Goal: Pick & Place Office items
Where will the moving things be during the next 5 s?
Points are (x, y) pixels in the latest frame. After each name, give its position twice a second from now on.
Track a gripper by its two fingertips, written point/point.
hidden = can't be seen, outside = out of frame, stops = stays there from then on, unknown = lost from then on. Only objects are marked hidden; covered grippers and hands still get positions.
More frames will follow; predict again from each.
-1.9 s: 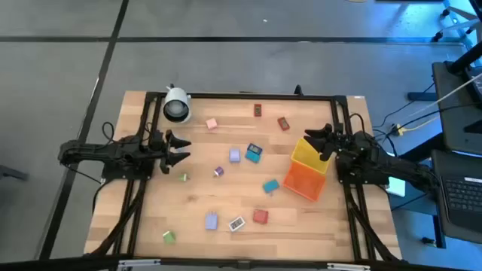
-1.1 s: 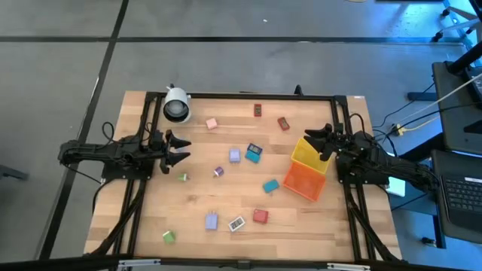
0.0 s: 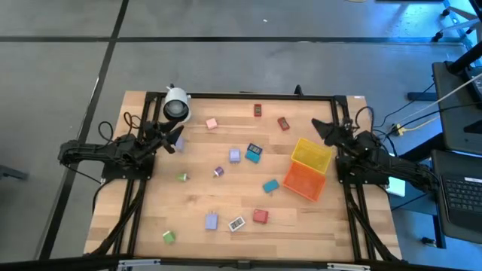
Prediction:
robot's right gripper: (312, 120)/(313, 119) (317, 114)/(319, 113) (317, 114)/(320, 113) (316, 109)/(321, 105) (290, 112)/(297, 109) (276, 117)/(286, 113) (274, 122)/(288, 118) (276, 120)/(289, 117) (278, 120)/(286, 118) (279, 121)/(286, 120) (276, 111)/(282, 109)

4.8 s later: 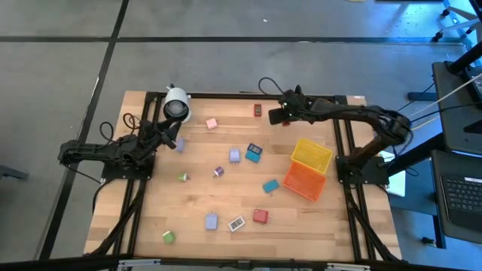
red eraser with dark label: (285, 120) hidden (318, 154) (317, 158) stops
robot's right gripper: (278, 114)/(284, 113) (279, 125)/(285, 122) (307, 147)/(314, 144) (311, 153)/(318, 152) (310, 151)/(318, 149) (304, 148)/(314, 145) (292, 116)/(302, 112) (274, 118)/(284, 114) (259, 115)/(268, 113) (252, 109)/(261, 108) (254, 106)/(263, 103)

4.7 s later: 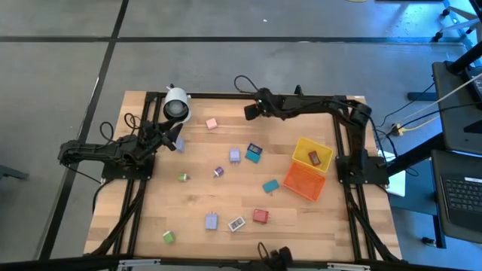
red eraser with dark label: hidden hidden (258, 110) (258, 110) (263, 110) (266, 114) (267, 115) (267, 116) (268, 116) (268, 116) hidden
robot's right gripper: (253, 108)/(262, 106) (255, 108)/(267, 106) (256, 111)/(267, 107) (257, 112)/(268, 107) (261, 114)/(272, 109) (267, 115)/(279, 110) (261, 112)/(273, 107) (262, 122)/(273, 116) (265, 122)/(271, 118) (266, 118)/(272, 115) (273, 122)/(279, 117)

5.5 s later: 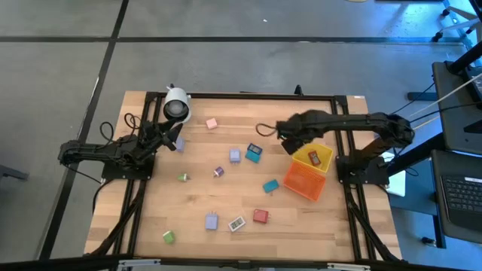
robot's right gripper: (301, 140)/(308, 135) (307, 153)/(314, 150) (301, 155)/(310, 151) (293, 154)/(305, 149) (270, 149)/(276, 139) (259, 148)/(266, 139) (261, 144)/(268, 135) (252, 140)/(259, 132) (255, 144)/(256, 133) (255, 147)/(256, 136) (256, 146)/(258, 138)

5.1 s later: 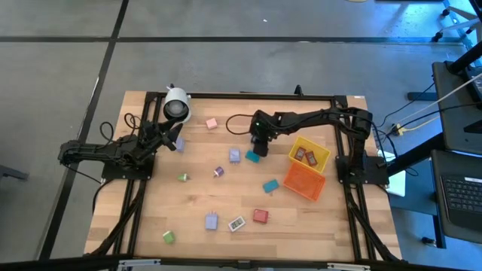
dark blue eraser: (258, 142) (258, 133) (263, 120) (270, 115) (272, 123) (283, 140) (301, 154) (307, 157) (312, 160) stops
robot's right gripper: (256, 145)/(258, 139) (256, 137)/(259, 132) (259, 118)/(264, 113) (267, 123)/(271, 117) (268, 126)/(272, 119) (283, 145)/(286, 138) (300, 157)/(305, 151) (310, 161)/(317, 157) (301, 153)/(313, 149) (272, 150)/(281, 140) (254, 160)/(260, 149)

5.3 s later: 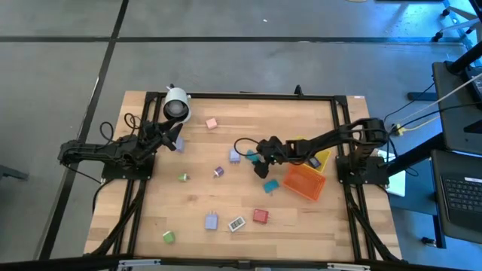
teal eraser: (252, 157) (253, 155) (241, 144) (233, 123) (235, 115) (265, 125) (287, 132) hidden hidden hidden (306, 154)
robot's right gripper: (253, 162)/(259, 152) (255, 159)/(259, 152) (243, 150)/(247, 144) (230, 124)/(235, 116) (234, 119)/(240, 112) (262, 129)/(268, 124) (300, 140)/(307, 135) (310, 156)/(316, 152) (304, 156)/(313, 150) (290, 145)/(301, 139) (264, 134)/(275, 129)

